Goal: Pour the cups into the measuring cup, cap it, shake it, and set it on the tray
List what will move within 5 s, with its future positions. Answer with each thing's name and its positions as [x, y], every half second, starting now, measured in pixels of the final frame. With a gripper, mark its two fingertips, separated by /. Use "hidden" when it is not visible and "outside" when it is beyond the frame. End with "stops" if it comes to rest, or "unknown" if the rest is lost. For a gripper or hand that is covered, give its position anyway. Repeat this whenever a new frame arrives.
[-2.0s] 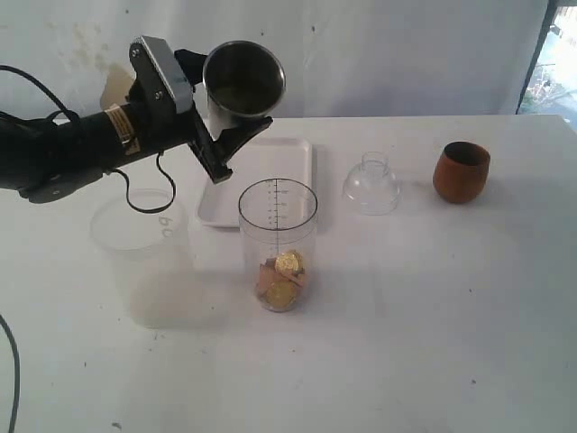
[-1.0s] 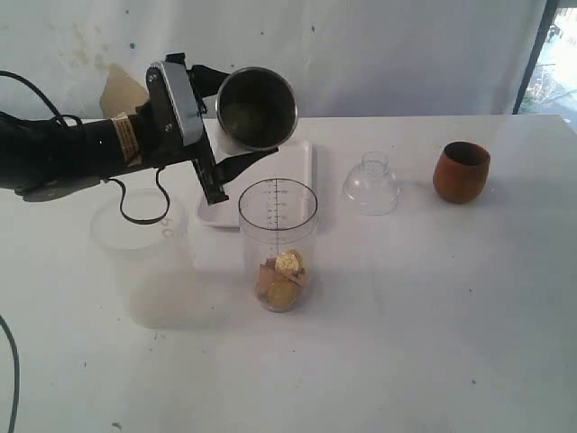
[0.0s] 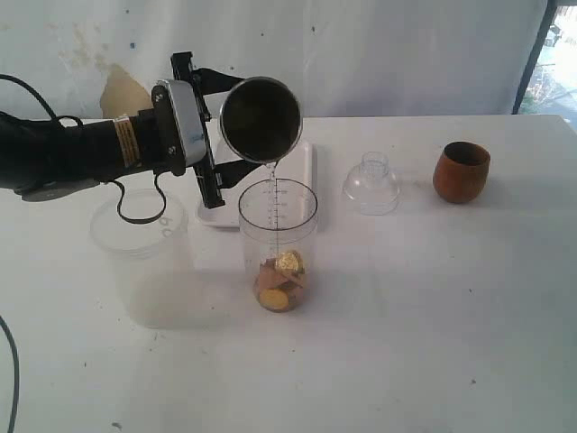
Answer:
stainless steel cup: [260, 120] [258, 123] [255, 112] [235, 93] [153, 108] [90, 141] [100, 154] stops
robot's left gripper: [270, 76]/[285, 144] [272, 75]/[283, 142] [267, 65]/[280, 132] [255, 68]/[282, 125] [113, 72]/[157, 84] [99, 124]/[140, 136] [103, 134]/[144, 147] [99, 139]/[146, 155] [96, 151]/[143, 167] [78, 137]/[130, 153] [36, 97]/[99, 113]

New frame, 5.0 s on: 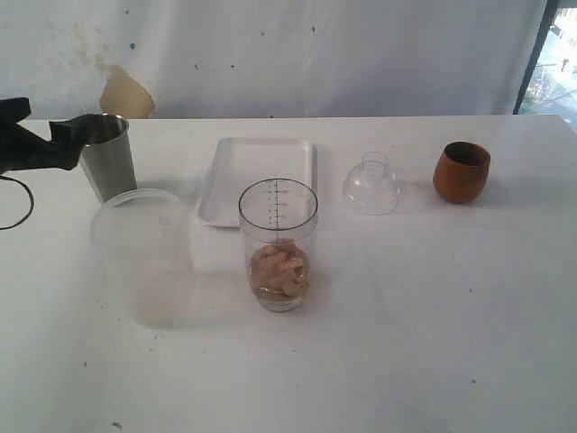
robot's left gripper: [36, 97]/[99, 113] [7, 48]/[77, 66] [25, 27]/[60, 47] outside outside outside outside outside outside outside outside

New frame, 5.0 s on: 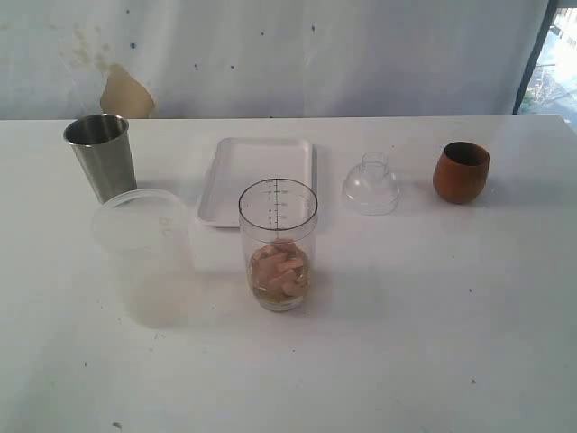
clear domed lid: [371, 185] [371, 185] [371, 185] [371, 185] [371, 185] [371, 185] [371, 185] [372, 185] [377, 186] [367, 176] [348, 155]
robot's right gripper: outside outside outside outside outside [534, 62]/outside [353, 136]/[395, 128] [358, 162]/[399, 154] [364, 169]/[392, 164] [372, 155]/[400, 149] [367, 116]/[400, 112]

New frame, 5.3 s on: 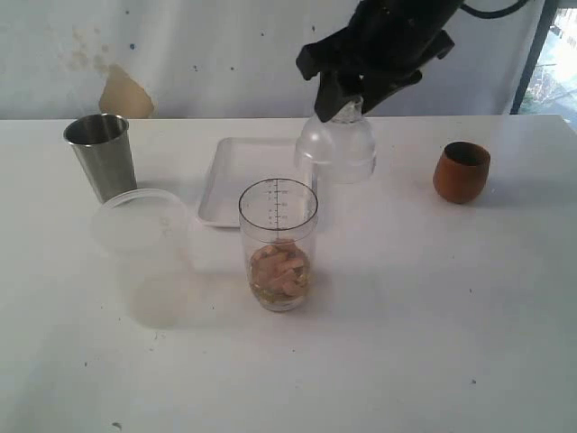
clear domed lid: [336, 143] [264, 163] [287, 168] [282, 173] [278, 178] [277, 180] [277, 181] [276, 182] [275, 182] [275, 181] [276, 186]
robot's right gripper: [313, 115]/[349, 108] [246, 143]/[281, 133] [267, 147]/[302, 134] [260, 152]/[294, 139] [254, 155]/[288, 144] [251, 153]/[285, 141] [250, 161]/[283, 149] [249, 171]/[290, 153] [248, 157]/[291, 137] [266, 118]/[267, 118] [272, 160]/[272, 160]

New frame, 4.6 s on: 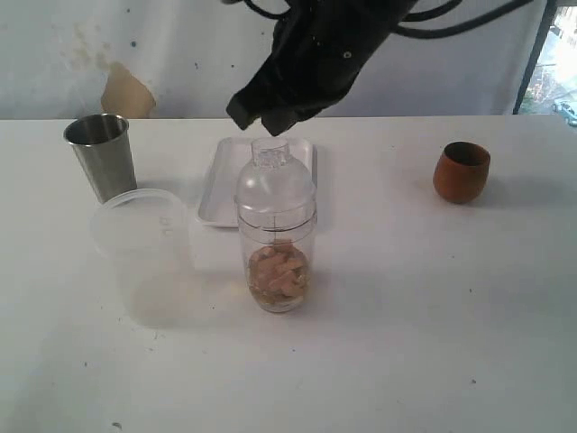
robot's right gripper: [268, 128]/[268, 127] [271, 161]/[272, 161] [264, 135]/[264, 135] [250, 153]/[250, 153] [259, 161]/[259, 161] [270, 160]/[270, 160] [264, 109]/[275, 101] [275, 207]/[336, 142] [295, 211]/[367, 147] [261, 245]/[332, 181] [273, 268]/[339, 214]

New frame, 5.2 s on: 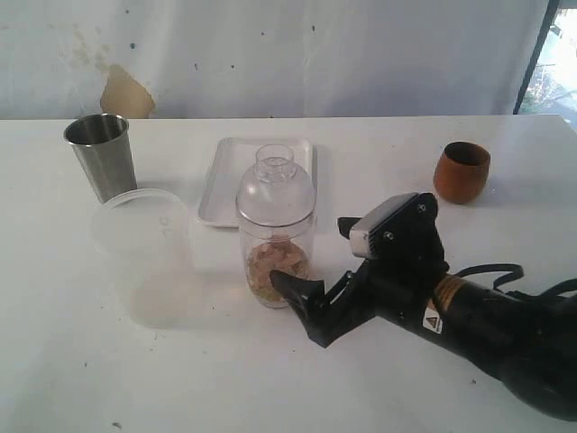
clear domed lid: [276, 188] [276, 188] [274, 186] [272, 178] [275, 166] [270, 131] [233, 109] [192, 100] [173, 125] [172, 127] [177, 138]
clear measuring cup: [277, 244] [277, 244] [275, 242] [273, 233] [277, 222] [275, 188] [247, 155] [217, 131] [211, 140] [215, 134] [219, 135]
robot's right gripper: [271, 278]/[334, 227] [247, 271]/[304, 224] [233, 251]/[288, 208] [232, 246]/[288, 205] [238, 242]/[284, 208] [242, 219]/[290, 183] [212, 136]/[259, 89] [197, 168]/[226, 108] [201, 176]/[215, 109] [216, 165]/[221, 99] [229, 158]/[221, 92]

